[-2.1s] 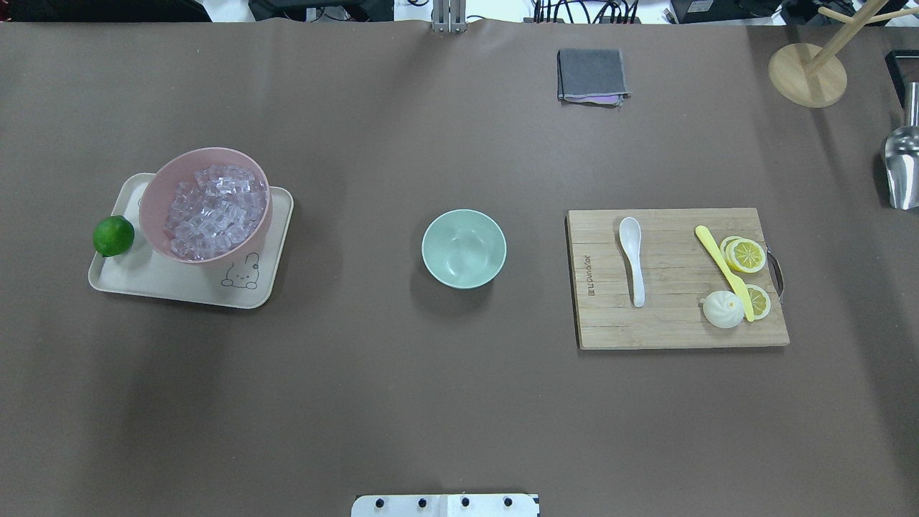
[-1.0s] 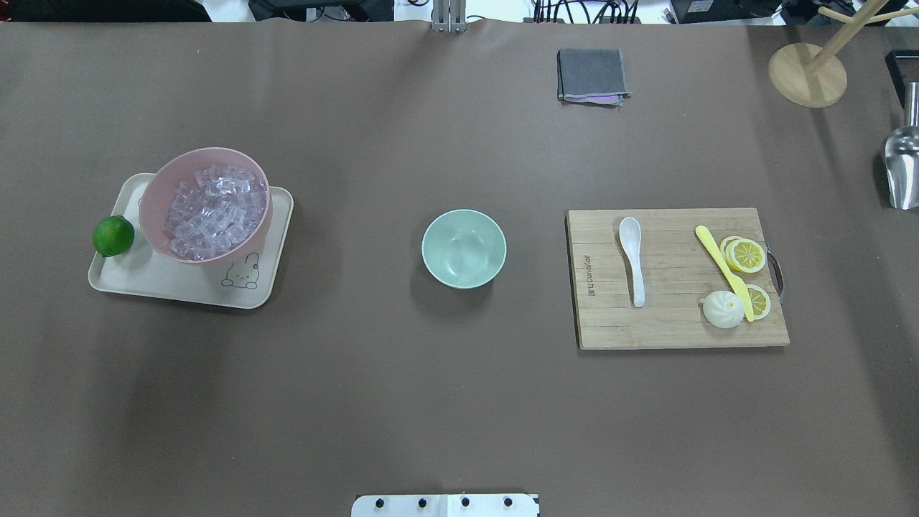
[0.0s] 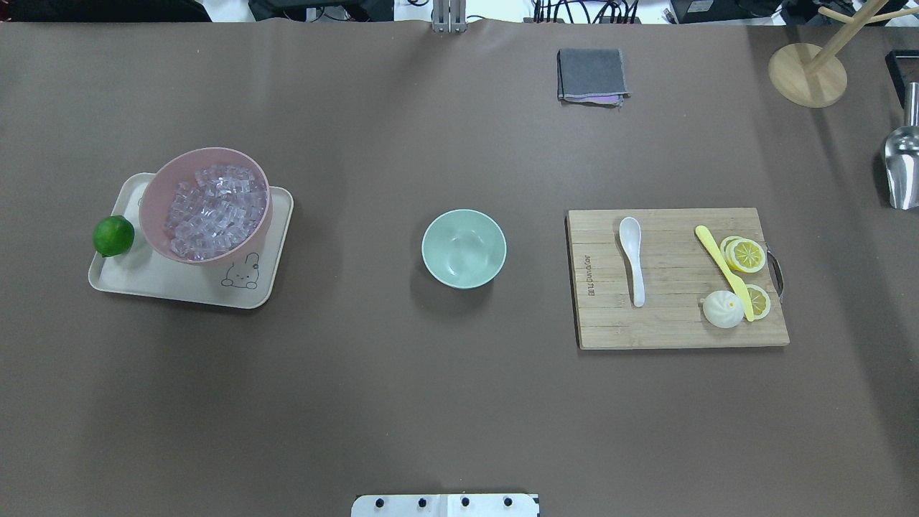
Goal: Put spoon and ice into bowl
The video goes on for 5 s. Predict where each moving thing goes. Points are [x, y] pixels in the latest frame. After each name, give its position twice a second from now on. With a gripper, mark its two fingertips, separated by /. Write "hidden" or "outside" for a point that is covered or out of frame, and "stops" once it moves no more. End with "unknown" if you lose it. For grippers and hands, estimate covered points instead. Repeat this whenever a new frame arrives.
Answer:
clear ice cube: [205, 190] [205, 190] [205, 190] [205, 190] [205, 190] [205, 190] [205, 190] [205, 189] [205, 186] [204, 183] [225, 168]
robot's left gripper: outside [23, 99]/[78, 96] [104, 122]/[160, 116] [160, 162]/[215, 156] [172, 183]/[220, 178] [166, 199]/[211, 196] [165, 204]/[208, 201] [173, 207]/[205, 205] [176, 208]/[203, 207] [181, 205]/[199, 205] [192, 181]/[210, 181]
robot's right gripper: outside outside outside outside outside outside outside outside outside outside [908, 200]/outside

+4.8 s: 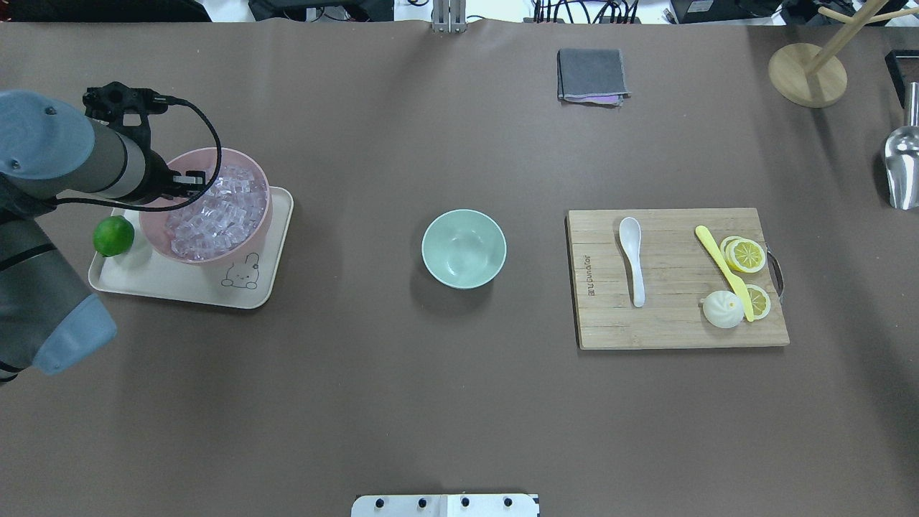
white spoon: [633, 257] [633, 257] [633, 257] [633, 257] [633, 257] [633, 257] [630, 252] [621, 239] [608, 230] [584, 227] [548, 232]
clear ice cube: [204, 181] [249, 152] [297, 134] [385, 177] [434, 221] [446, 233] [456, 240] [475, 251] [484, 260] hidden hidden
robot's left gripper: [181, 194]/[199, 195] [218, 164]/[237, 164] [282, 160]/[300, 158] [355, 198]/[373, 195] [398, 237]/[416, 235] [407, 246]/[425, 244] [408, 246]/[426, 244] [430, 253]/[448, 251] [449, 271]/[466, 269] [457, 270]/[478, 267] [394, 213]/[451, 210]
robot's right gripper: outside [822, 199]/[878, 199] [703, 231]/[761, 227] [636, 255]/[691, 251] [612, 262]/[663, 257] [613, 266]/[653, 261] [624, 267]/[636, 265] [614, 254]/[625, 253] [606, 236]/[617, 235] [585, 230]/[596, 230] [538, 245]/[549, 245]

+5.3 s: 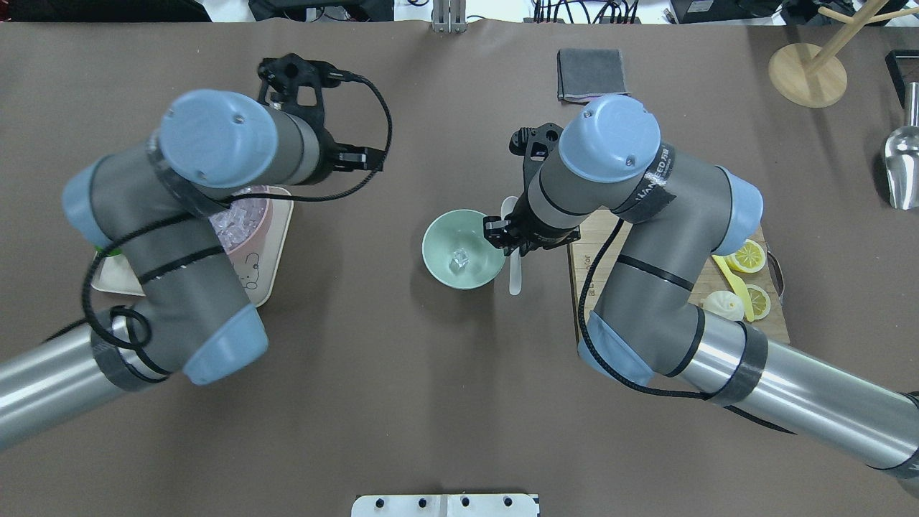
white spoon: [513, 241] [484, 247] [456, 259] stops
robot's left gripper: [316, 158]/[374, 163] [180, 101]/[241, 117] [138, 86]/[199, 106] [125, 95]/[185, 114] [75, 95]/[136, 112] [9, 129]/[73, 142] outside outside outside outside outside
robot's right gripper: [508, 252]/[519, 252] [477, 256]/[488, 256] [452, 263]/[464, 263] [456, 246]/[502, 246] [640, 200]/[694, 186] [887, 158]/outside outside outside outside outside outside

